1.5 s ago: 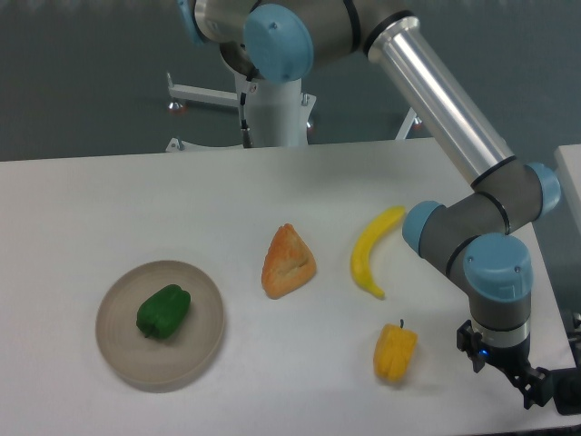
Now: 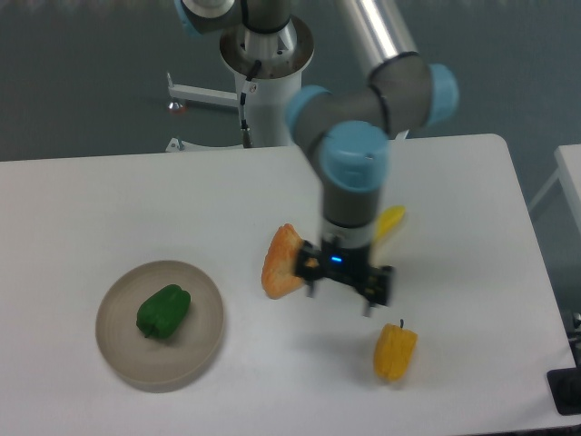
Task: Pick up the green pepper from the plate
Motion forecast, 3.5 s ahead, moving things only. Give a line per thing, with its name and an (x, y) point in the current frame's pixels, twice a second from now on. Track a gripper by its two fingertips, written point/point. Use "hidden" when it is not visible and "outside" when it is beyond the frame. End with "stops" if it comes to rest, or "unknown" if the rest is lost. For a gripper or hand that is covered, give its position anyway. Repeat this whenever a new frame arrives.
green bell pepper: (163, 312) (163, 312) (163, 312) (163, 312) (162, 312) (158, 313) (169, 314) (267, 305)
gripper: (368, 310)/(315, 293) (262, 296)/(212, 282) (211, 306)/(165, 287) (193, 308)/(150, 287) (187, 312)/(146, 289) (175, 312)/(158, 301) (171, 311)/(162, 306) (270, 300)/(260, 295)

